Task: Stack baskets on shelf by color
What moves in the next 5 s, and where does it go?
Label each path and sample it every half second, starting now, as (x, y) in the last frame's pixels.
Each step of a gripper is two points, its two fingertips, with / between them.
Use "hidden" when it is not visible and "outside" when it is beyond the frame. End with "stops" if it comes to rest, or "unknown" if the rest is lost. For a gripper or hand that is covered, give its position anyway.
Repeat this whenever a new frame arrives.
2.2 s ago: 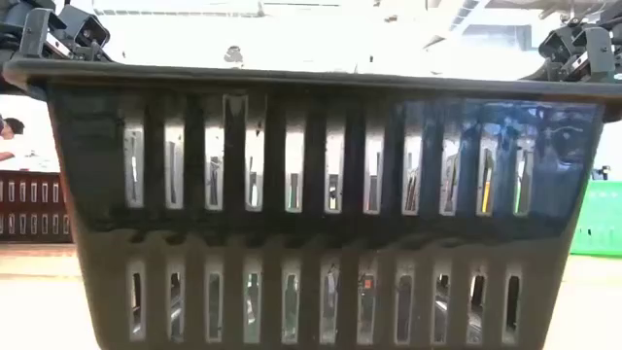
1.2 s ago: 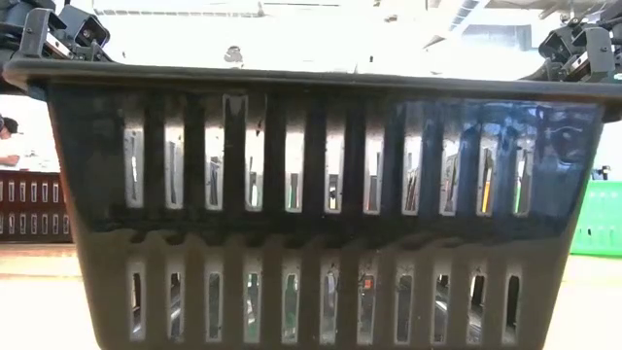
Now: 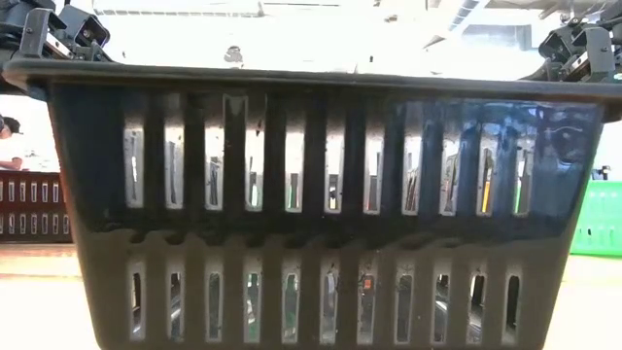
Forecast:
robot's left gripper: (162, 85)/(162, 85) (162, 85)/(162, 85) (172, 86)/(172, 86) (173, 91)/(173, 91) (173, 94)/(173, 94) (173, 94)/(173, 94) (173, 94)/(173, 94) (173, 94)/(173, 94) (173, 94)/(173, 94) (173, 94)/(173, 94) (172, 86)/(172, 86)
robot's right gripper: (481, 99)/(479, 101) (481, 99)/(479, 102) (481, 99)/(479, 102) (479, 99)/(478, 101) (478, 88)/(477, 92) (477, 73)/(476, 78) (492, 14)/(491, 19) (479, 66)/(487, 75) (499, 120)/(523, 127) (518, 164)/(546, 163) (525, 188)/(551, 183)

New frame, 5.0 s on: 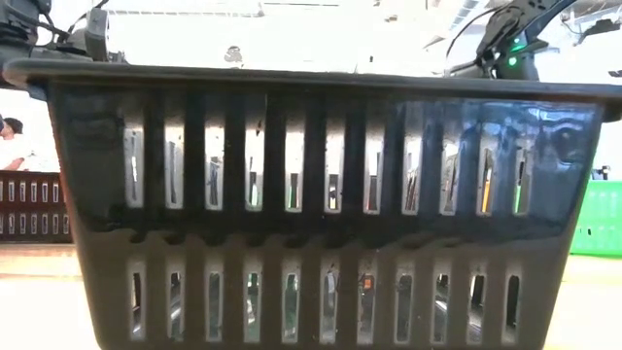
robot's right gripper: (525, 188)/(551, 183) (518, 221)/(546, 220) (529, 223)/(531, 223) (505, 130)/(506, 130) (402, 22)/(402, 22) (359, 110)/(359, 110) (373, 162)/(374, 162) (369, 157)/(369, 157) (326, 88)/(326, 89) (306, 132)/(307, 132) (346, 178)/(346, 178)

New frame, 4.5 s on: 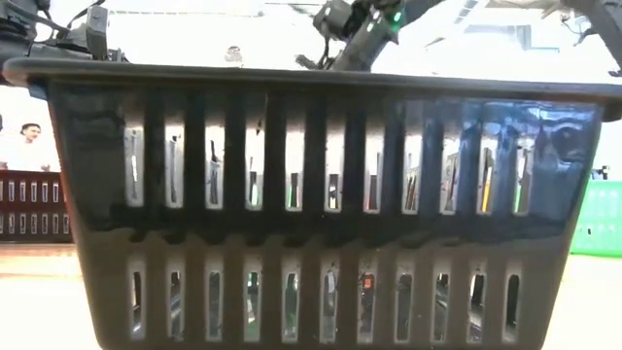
robot's right gripper: (306, 132)/(307, 132) (346, 178)/(346, 178) (365, 183)/(365, 183) (381, 194)/(382, 194) (383, 196)/(385, 196) (371, 189)/(381, 191) (356, 175)/(370, 178) (331, 164)/(344, 169) (306, 150)/(316, 157) (313, 157)/(314, 157) (343, 169)/(343, 169)

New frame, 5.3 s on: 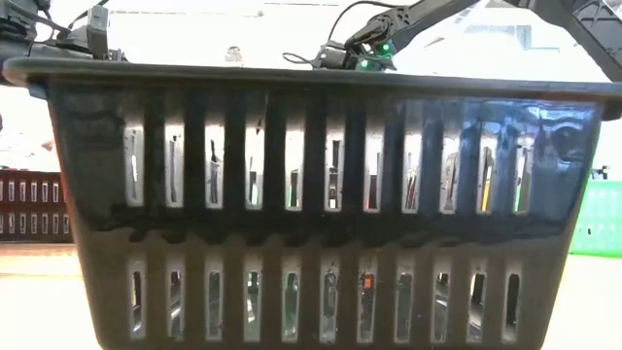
robot's right gripper: (331, 165)/(331, 165) (340, 191)/(340, 191) (356, 168)/(356, 168) (295, 111)/(295, 111) (281, 147)/(281, 147) (288, 167)/(288, 167) (300, 169)/(300, 169) (277, 155)/(277, 155) (284, 161)/(284, 161) (291, 164)/(291, 164) (297, 166)/(297, 166)

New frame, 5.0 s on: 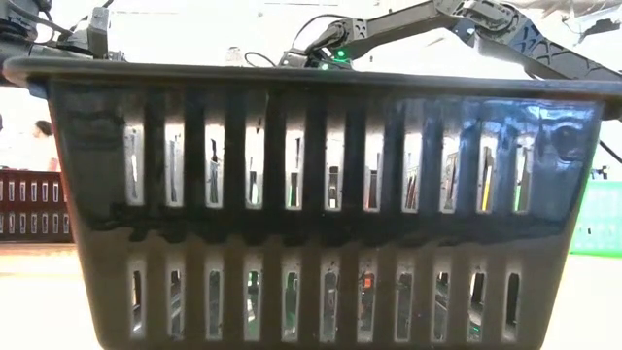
robot's left gripper: (172, 91)/(172, 91) (172, 91)/(172, 91) (172, 91)/(172, 91) (172, 91)/(172, 91) (172, 91)/(172, 91) (172, 91)/(172, 91) (165, 90)/(165, 90) (143, 75)/(143, 75) (103, 108)/(104, 108) (92, 96)/(104, 96) (68, 104)/(87, 103)
robot's right gripper: (297, 166)/(297, 166) (285, 162)/(285, 162) (287, 188)/(287, 188) (295, 186)/(295, 186) (311, 187)/(311, 187) (310, 160)/(310, 160) (320, 21)/(320, 21) outside outside outside outside

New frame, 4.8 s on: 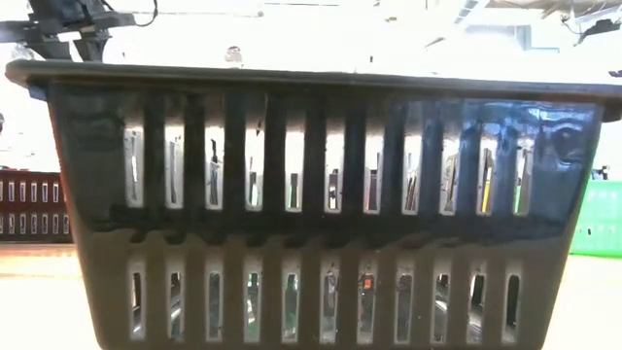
small orange basket: hidden hidden hidden hidden hidden hidden hidden hidden (60, 160) (126, 103) (207, 32)
robot's left gripper: (84, 89)/(101, 88) (66, 127)/(86, 125) (107, 133)/(124, 131) (106, 164)/(123, 164) (93, 168)/(110, 168) (91, 170)/(109, 170) (91, 192)/(109, 194) (93, 210)/(97, 210) (75, 180)/(75, 180) (109, 77)/(109, 77) (202, 12)/(202, 12)

